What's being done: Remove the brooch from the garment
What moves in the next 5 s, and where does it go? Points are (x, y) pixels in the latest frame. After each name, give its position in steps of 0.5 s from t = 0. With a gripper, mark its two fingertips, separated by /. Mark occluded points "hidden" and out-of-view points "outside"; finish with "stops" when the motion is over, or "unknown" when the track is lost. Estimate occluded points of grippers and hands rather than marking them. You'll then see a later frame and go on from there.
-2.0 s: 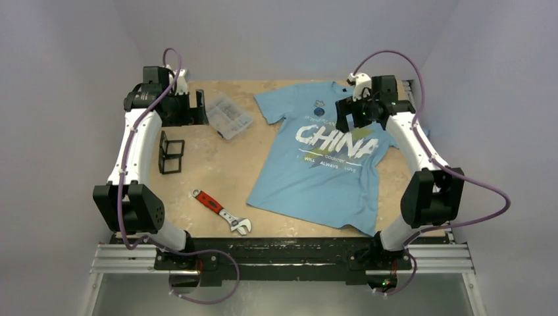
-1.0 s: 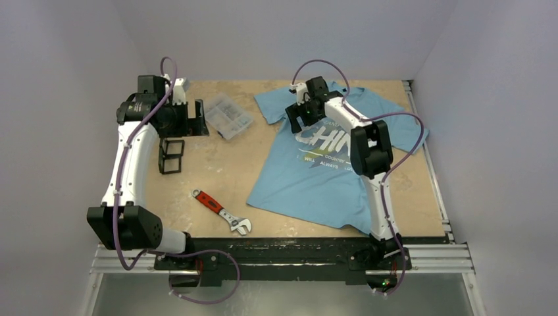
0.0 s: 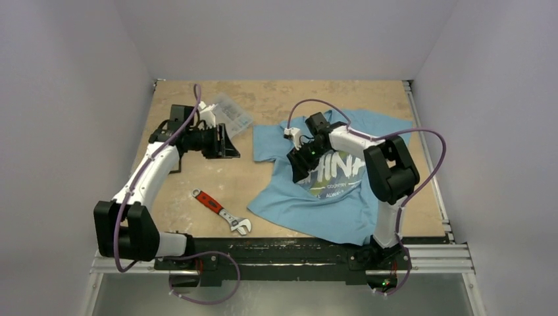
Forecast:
round brooch: hidden (305, 163) (305, 163) (299, 165) (296, 166) (296, 166) (296, 166) (301, 170) (302, 178) stops
blue printed T-shirt: (329, 173) (327, 180) (327, 180) (324, 181) (323, 182) (323, 182) (323, 182) (323, 186) (323, 190) stops
robot's left gripper: (232, 156)/(239, 155) (266, 147)/(268, 147) (268, 156)/(269, 156) (253, 176)/(254, 176) (246, 198)/(247, 198) (266, 171)/(267, 171) (264, 174)/(265, 174) (259, 178)/(260, 178) (252, 188)/(253, 188) (280, 165)/(281, 166) (295, 178)/(296, 178)
robot's right gripper: (294, 182)/(300, 173) (307, 167)/(315, 159) (326, 155)/(338, 151) (334, 166)/(347, 160) (343, 190)/(355, 183) (308, 153)/(315, 148) (342, 140)/(353, 137) (354, 166)/(365, 161) (357, 183)/(371, 175) (318, 169)/(323, 166) (309, 179)/(315, 178)

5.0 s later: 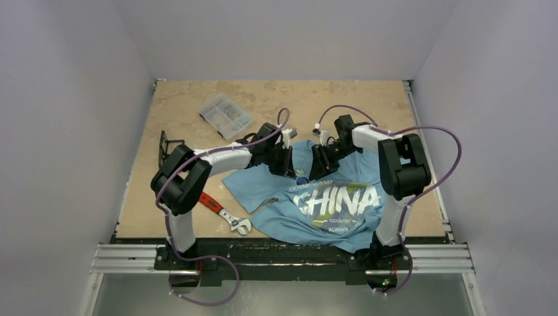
robot's left gripper: (295, 177)/(296, 177) (299, 179)/(299, 179) (300, 177)/(301, 177) (292, 171)/(297, 171) (291, 171)/(298, 169) (277, 171)/(286, 168) (285, 173)/(289, 172) (295, 179)/(299, 177) (290, 182)/(296, 180) (293, 182)/(296, 181) (297, 178)/(299, 177)
robot's right gripper: (310, 179)/(315, 178) (305, 180)/(310, 181) (306, 178)/(307, 178) (304, 176)/(306, 176) (301, 173)/(304, 175) (293, 180)/(295, 182) (295, 172)/(297, 172) (305, 174)/(308, 174) stops

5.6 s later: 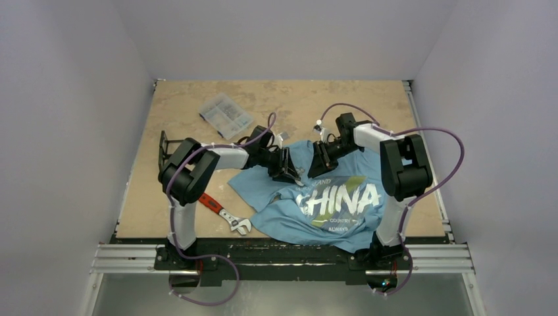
round brooch: (299, 182) (299, 182) (299, 182) (299, 182) (299, 182) (299, 181) (302, 172) stops
robot's left gripper: (294, 181)/(300, 179) (296, 178)/(299, 177) (294, 178)/(299, 176) (296, 176)/(298, 175) (296, 177)/(298, 176) (297, 175)/(298, 174) (302, 166)/(302, 166) stops

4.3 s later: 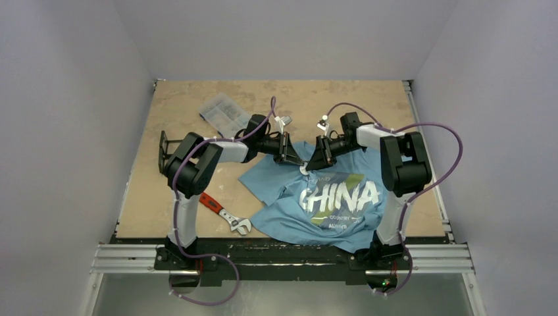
robot's left gripper: (303, 164)/(304, 163) (304, 163)/(304, 163) (304, 164)/(304, 164) (304, 164)/(304, 164) (303, 164)/(304, 164) (301, 168)/(301, 167) (304, 164)/(304, 163) (286, 155)/(291, 153) (287, 148)/(287, 161) (303, 159)/(299, 165) (303, 166)/(297, 173)

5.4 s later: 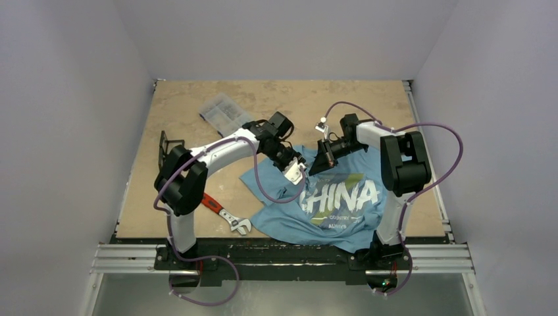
round brooch: (304, 169) hidden hidden hidden hidden (297, 147) (301, 133) (302, 131) (303, 130) (303, 131) (301, 137)
robot's left gripper: (304, 168)/(300, 174) (304, 169)/(304, 170) (303, 173)/(303, 174) (300, 177)/(299, 178) (289, 164)/(288, 165) (294, 144)/(294, 145) (295, 133)/(295, 134) (297, 134)/(297, 134) (298, 132)/(298, 137) (279, 108)/(277, 131) (286, 129)/(289, 133)
robot's right gripper: (309, 173)/(309, 173) (310, 173)/(310, 173) (309, 172)/(309, 172) (309, 169)/(309, 169) (308, 159)/(313, 156) (308, 149)/(314, 143) (308, 142)/(309, 141) (305, 134)/(305, 135) (305, 133)/(305, 133) (307, 131)/(307, 131) (303, 138)/(303, 138)

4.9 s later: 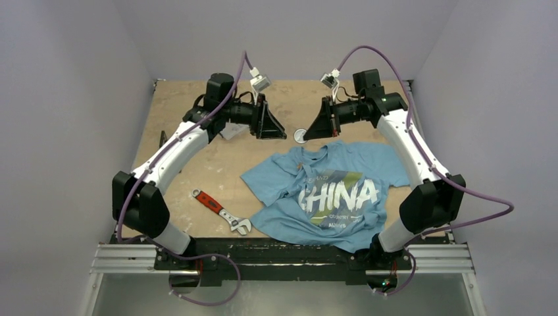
robot's left gripper: (284, 130)/(287, 135) (293, 128)/(294, 132) (296, 132)/(296, 134) (296, 134)/(296, 135) (297, 133)/(297, 134) (296, 132)/(296, 133) (296, 134)/(296, 134) (297, 133)/(297, 134) (298, 134)/(300, 138) stops

